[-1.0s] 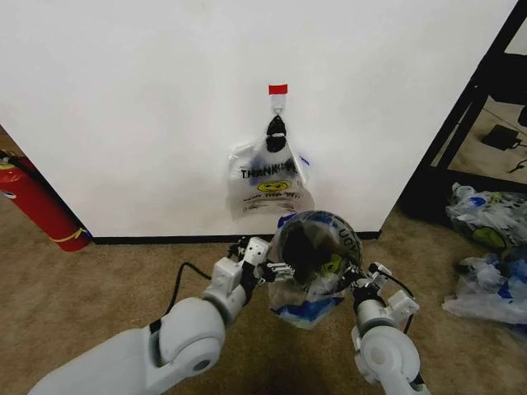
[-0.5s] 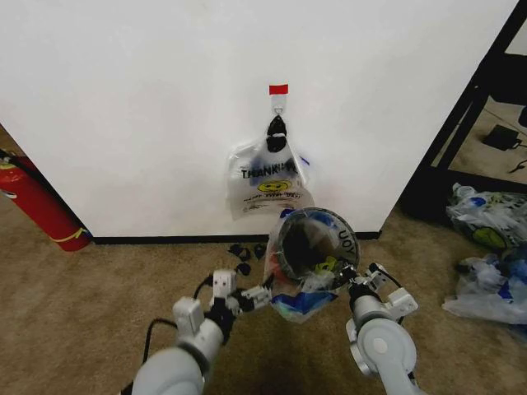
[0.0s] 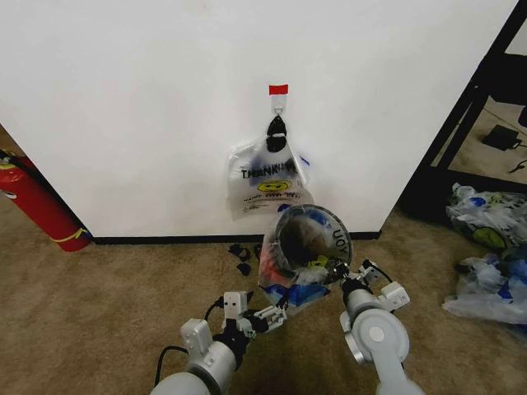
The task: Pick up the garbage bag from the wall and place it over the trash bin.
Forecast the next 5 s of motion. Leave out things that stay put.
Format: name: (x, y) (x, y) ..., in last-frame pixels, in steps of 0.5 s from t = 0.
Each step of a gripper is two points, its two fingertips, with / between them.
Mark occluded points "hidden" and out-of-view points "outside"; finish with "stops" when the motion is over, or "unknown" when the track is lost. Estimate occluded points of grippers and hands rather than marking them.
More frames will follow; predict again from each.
red trash bin with black rim: (306, 249) (302, 249) (299, 250) (296, 255) (294, 262) (296, 263) (290, 269) (275, 283) (265, 285) (261, 283) (257, 281)
clear printed plastic garbage bag: (304, 258) (301, 258) (301, 257) (299, 261) (297, 266) (298, 268) (293, 275) (277, 289) (267, 290) (261, 289) (257, 287)
robot's left gripper: (255, 296)/(288, 297) (271, 298)/(289, 299) (277, 303)/(278, 303) (285, 308)/(285, 308) (284, 305)/(284, 305) (272, 309)/(288, 315) (241, 293)/(273, 301) (180, 277)/(214, 273) (166, 273)/(201, 267) (158, 271)/(194, 265) (159, 270)/(195, 264)
robot's right gripper: (337, 259)/(337, 259) (334, 259)/(334, 259) (333, 259)/(333, 258) (329, 267)/(329, 267) (326, 271)/(326, 271) (327, 270)/(327, 270) (329, 271)/(329, 271) (306, 284)/(305, 284) (295, 283)/(294, 283) (302, 287)/(291, 277) (309, 289)/(288, 273)

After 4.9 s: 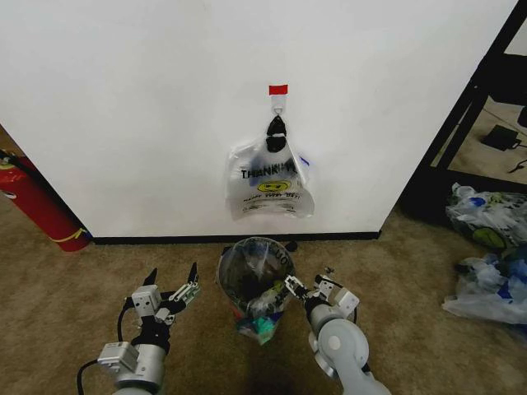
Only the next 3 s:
robot's left gripper: (158, 271)/(194, 264) (158, 268)/(194, 262) (134, 265)/(172, 260) (131, 273)/(171, 269) (129, 273)/(171, 270) (135, 268)/(176, 266) (142, 270)/(183, 268)
robot's right gripper: (308, 290)/(288, 274) (312, 273)/(290, 261) (378, 255)/(340, 256) (428, 294)/(382, 291) (423, 287)/(379, 283) (425, 284)/(380, 278) (424, 280)/(377, 275)

